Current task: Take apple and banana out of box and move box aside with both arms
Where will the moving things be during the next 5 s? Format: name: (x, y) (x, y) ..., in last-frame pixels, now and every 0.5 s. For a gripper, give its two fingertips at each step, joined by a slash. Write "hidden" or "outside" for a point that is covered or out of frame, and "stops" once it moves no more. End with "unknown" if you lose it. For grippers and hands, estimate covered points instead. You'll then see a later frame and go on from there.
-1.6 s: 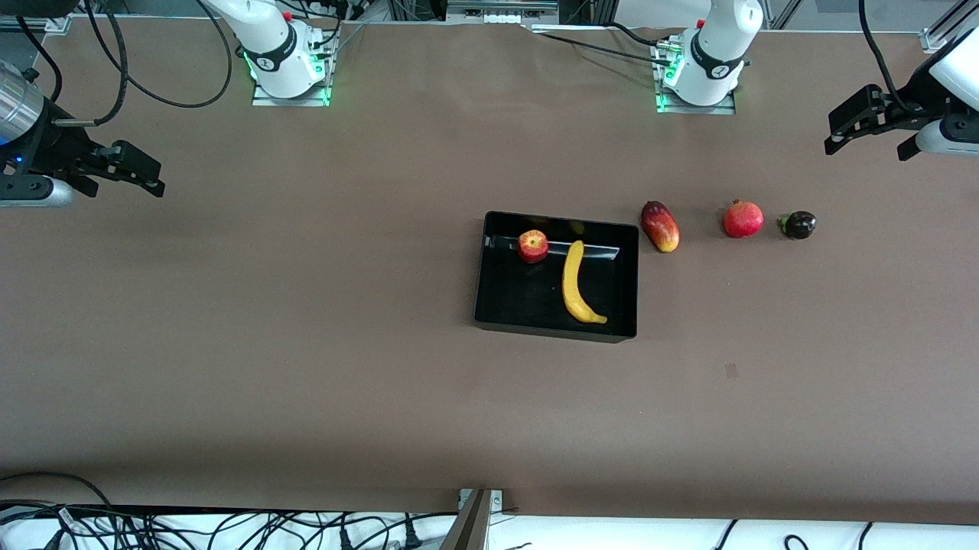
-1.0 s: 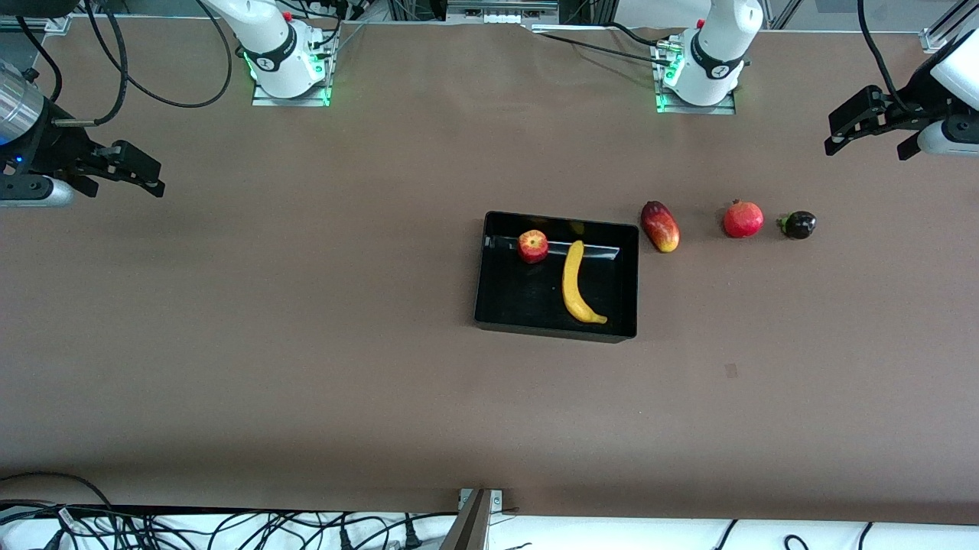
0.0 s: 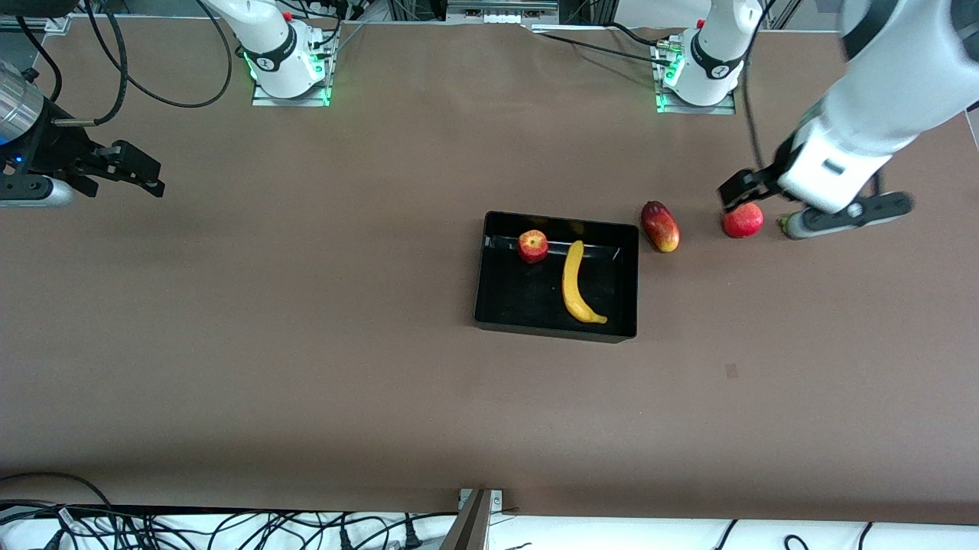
red-yellow apple: (532, 244) (532, 244) (532, 244) hidden hidden hidden hidden (710, 281) (761, 330) (756, 359) (756, 364)
robot's left gripper: (727, 208)/(786, 196) (607, 274)/(650, 248) (547, 275)/(585, 254) (524, 266)/(558, 245) (516, 255)/(549, 235) (521, 252)/(544, 238) (546, 257)/(572, 243) (710, 285)/(744, 278) (752, 332)/(785, 331) (745, 360)/(775, 360) (744, 363)/(776, 363)

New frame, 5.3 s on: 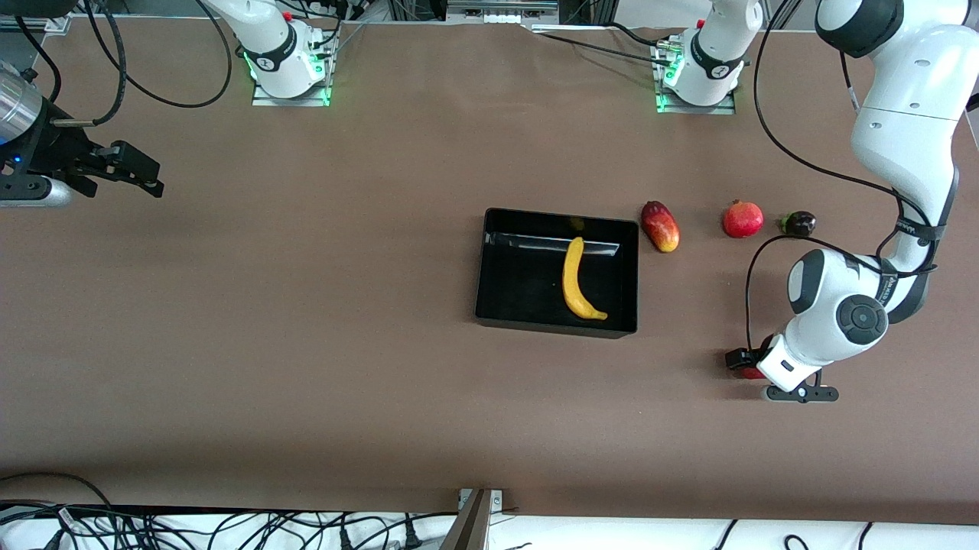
yellow banana: (578, 281) (578, 281) (578, 281) (578, 281) (578, 281) (578, 281) (578, 280) (584, 268) (640, 251) (697, 281) (750, 322)
robot's left gripper: (738, 364)/(780, 364) (699, 348)/(743, 339) (603, 312)/(642, 293) (585, 304)/(622, 285) (566, 298)/(602, 278) (562, 297)/(596, 278) (565, 296)/(585, 285) (573, 288)/(587, 280) (617, 266)/(633, 259) (763, 292)/(783, 290) (810, 351)/(828, 352)
robot's right gripper: (97, 191)/(157, 191) (96, 191)/(157, 191) (96, 191)/(157, 191) (96, 191)/(157, 191) (96, 191)/(157, 191) (96, 191)/(157, 191) (96, 191)/(157, 191) (96, 191)/(157, 191) (96, 191)/(157, 191) (96, 191)/(157, 192) (137, 206)/(194, 203)

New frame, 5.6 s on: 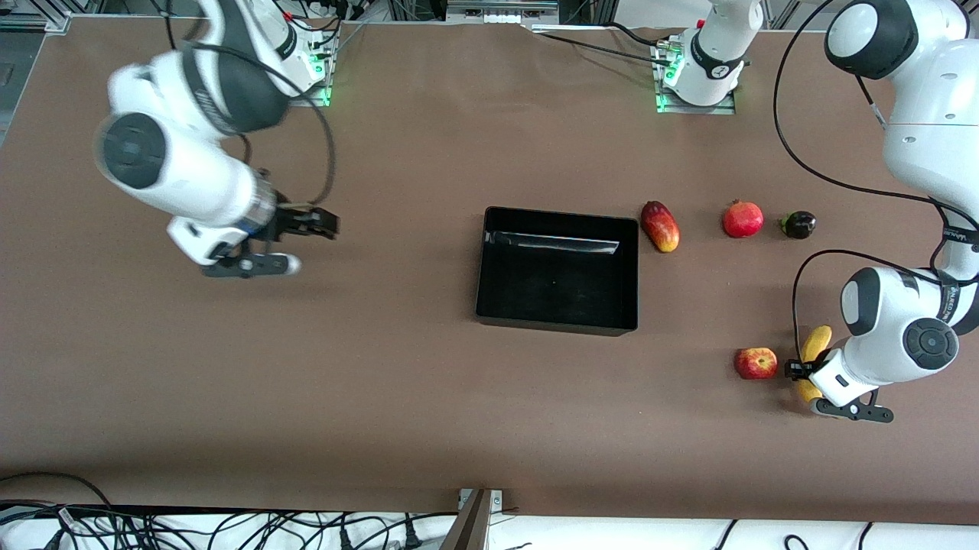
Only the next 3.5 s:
black rectangular box: (558, 270) (558, 270) (558, 270) (518, 275) (417, 286) (320, 291) (288, 286) (284, 286)
robot's left gripper: (801, 375)/(818, 377) (799, 378)/(826, 382) (813, 365)/(862, 369) (815, 304)/(872, 310) (786, 241)/(848, 244) (792, 187)/(857, 189) (807, 161)/(873, 164) (804, 161)/(870, 164)
robot's right gripper: (280, 236)/(329, 234) (414, 251)/(457, 256) (461, 251)/(495, 255) (475, 258)/(478, 258) (383, 274)/(385, 274) (236, 286)/(238, 285) (208, 282)/(210, 282) (192, 285)/(216, 283)

